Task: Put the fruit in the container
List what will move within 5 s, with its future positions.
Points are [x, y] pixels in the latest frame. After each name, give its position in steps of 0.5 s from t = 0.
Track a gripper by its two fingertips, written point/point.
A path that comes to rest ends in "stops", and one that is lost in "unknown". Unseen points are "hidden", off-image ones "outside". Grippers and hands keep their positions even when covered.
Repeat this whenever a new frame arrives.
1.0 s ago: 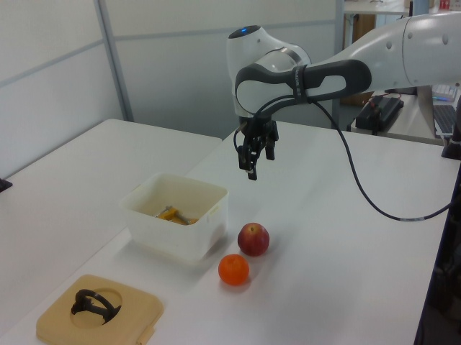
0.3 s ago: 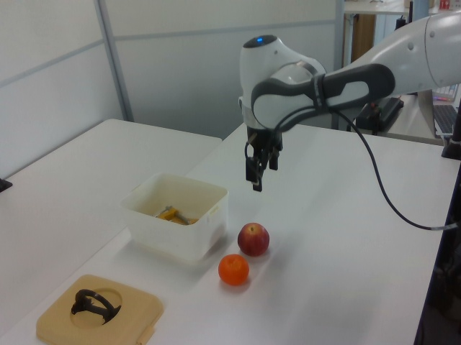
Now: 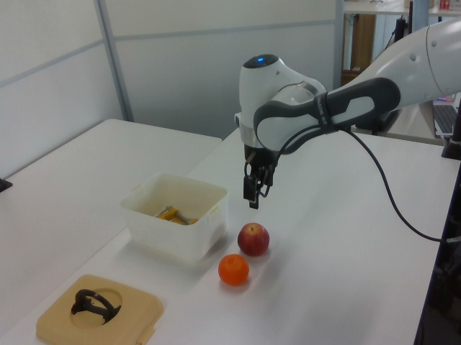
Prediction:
red apple: [254, 239] [254, 239] [254, 239] [255, 238] [237, 205] [211, 190] [198, 208] [201, 218] [202, 218] [202, 218] hidden
gripper: [268, 185]/[255, 206] [259, 209]/[247, 231] [257, 224]/[248, 248] [257, 225]/[250, 246] [246, 191]/[235, 209] [211, 165]/[194, 179] [213, 178]/[195, 193] [246, 186]/[230, 205] [251, 225]/[241, 250] [248, 245]/[241, 273] [240, 256]/[235, 285]

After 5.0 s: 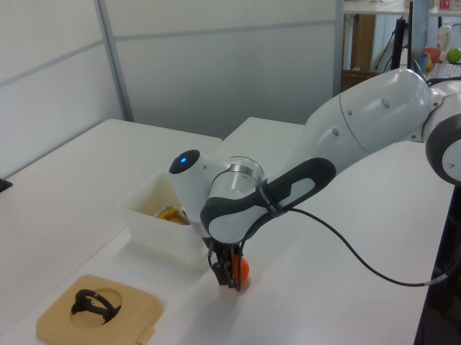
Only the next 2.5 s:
orange: [233, 270] [235, 269] [218, 221] [203, 199] [167, 218] [159, 225]
gripper: [239, 256]/[234, 285] [239, 258]/[235, 282] [225, 213]/[216, 233] [209, 185]/[194, 201] [222, 181]/[204, 200] [255, 165]/[241, 184]

